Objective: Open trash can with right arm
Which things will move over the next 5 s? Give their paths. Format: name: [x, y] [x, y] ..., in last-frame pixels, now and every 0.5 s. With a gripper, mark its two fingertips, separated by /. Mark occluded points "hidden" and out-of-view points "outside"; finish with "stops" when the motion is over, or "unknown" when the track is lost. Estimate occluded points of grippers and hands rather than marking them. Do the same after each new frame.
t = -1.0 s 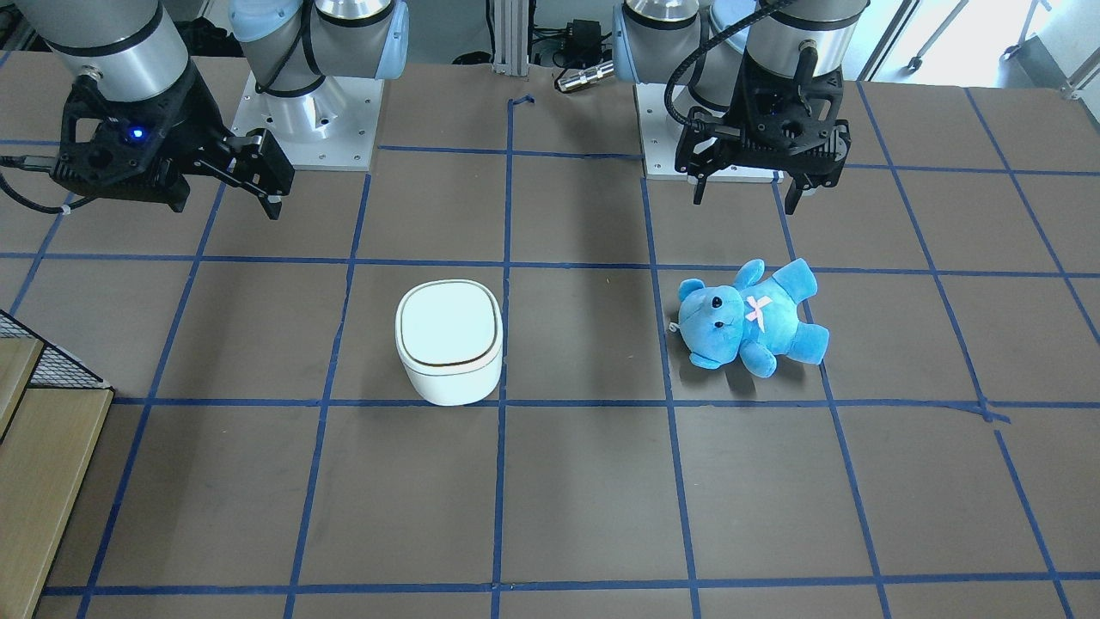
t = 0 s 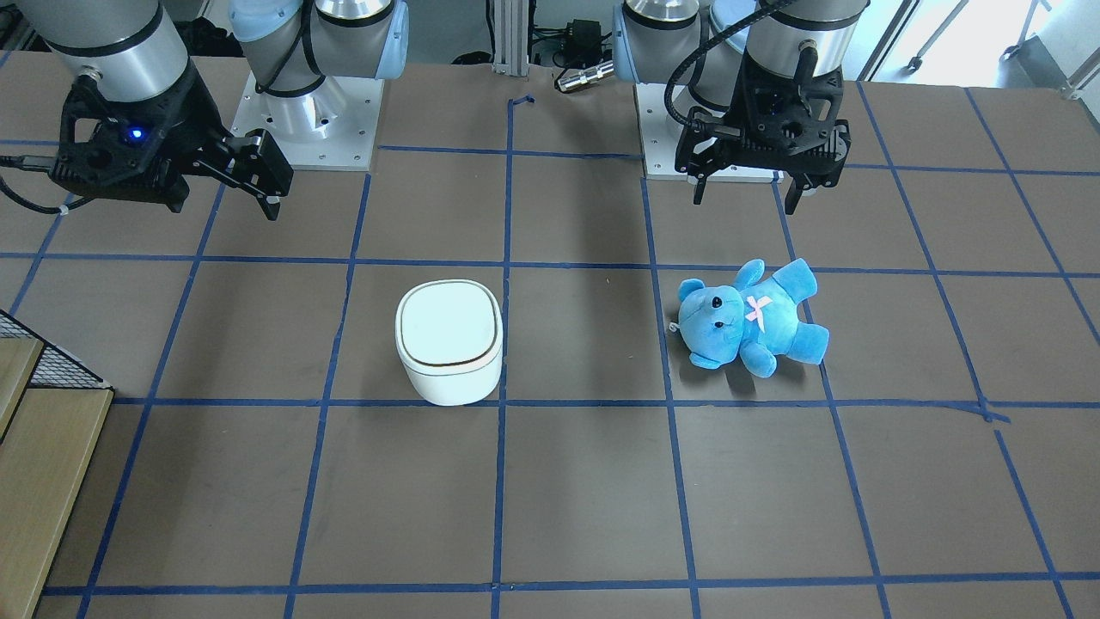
robot's right gripper: [270, 212]/[182, 203] [274, 214]/[187, 206] [273, 217]/[197, 210] [255, 223]/[241, 222] [310, 242]/[310, 242] [370, 280]/[369, 280] [393, 299]/[393, 299] [405, 315]/[405, 315] stops

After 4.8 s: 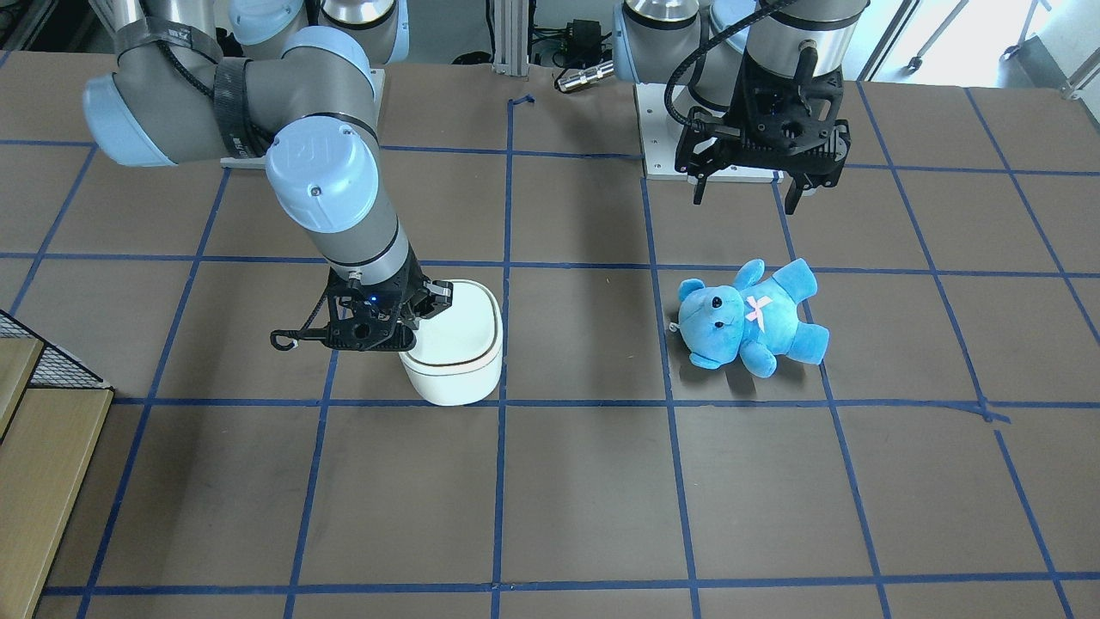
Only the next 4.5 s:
white trash can lid: [447, 322] [448, 321] [450, 318] [463, 306] [471, 301] stops
robot's right gripper: [409, 321]/[409, 321] [410, 322]/[409, 322] [404, 319]/[402, 319] [393, 305]/[345, 302] [329, 266]/[240, 262] [251, 234]/[157, 229] [240, 221]/[146, 211] [253, 221]/[160, 212] stops

